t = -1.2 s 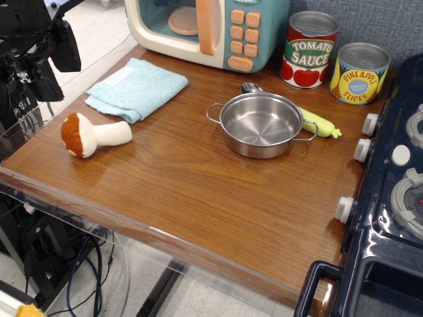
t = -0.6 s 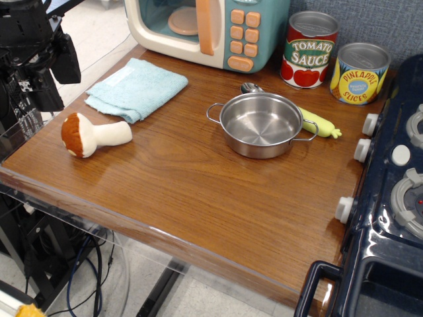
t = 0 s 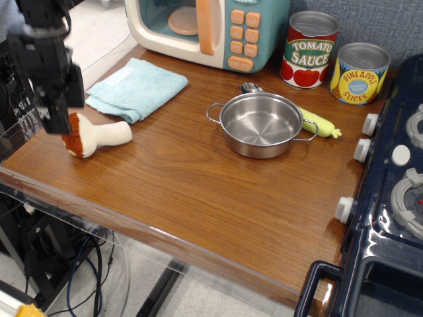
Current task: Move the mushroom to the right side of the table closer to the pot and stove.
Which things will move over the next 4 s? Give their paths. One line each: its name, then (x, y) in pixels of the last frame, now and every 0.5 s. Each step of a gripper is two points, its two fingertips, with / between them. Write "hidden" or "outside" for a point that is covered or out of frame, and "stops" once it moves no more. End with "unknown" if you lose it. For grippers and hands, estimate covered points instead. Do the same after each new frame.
plush mushroom with brown cap: (94, 135) (101, 129) (114, 113) (128, 97) (200, 132) (247, 179) (257, 207) (254, 206) (253, 205)
black robot gripper: (59, 131)/(77, 106) (79, 150)/(94, 123) (95, 134)/(107, 109) (111, 119)/(121, 95) (184, 155)/(192, 131) (232, 203)/(239, 178) (243, 233)/(251, 207) (236, 226)/(246, 197) (232, 215)/(243, 186)

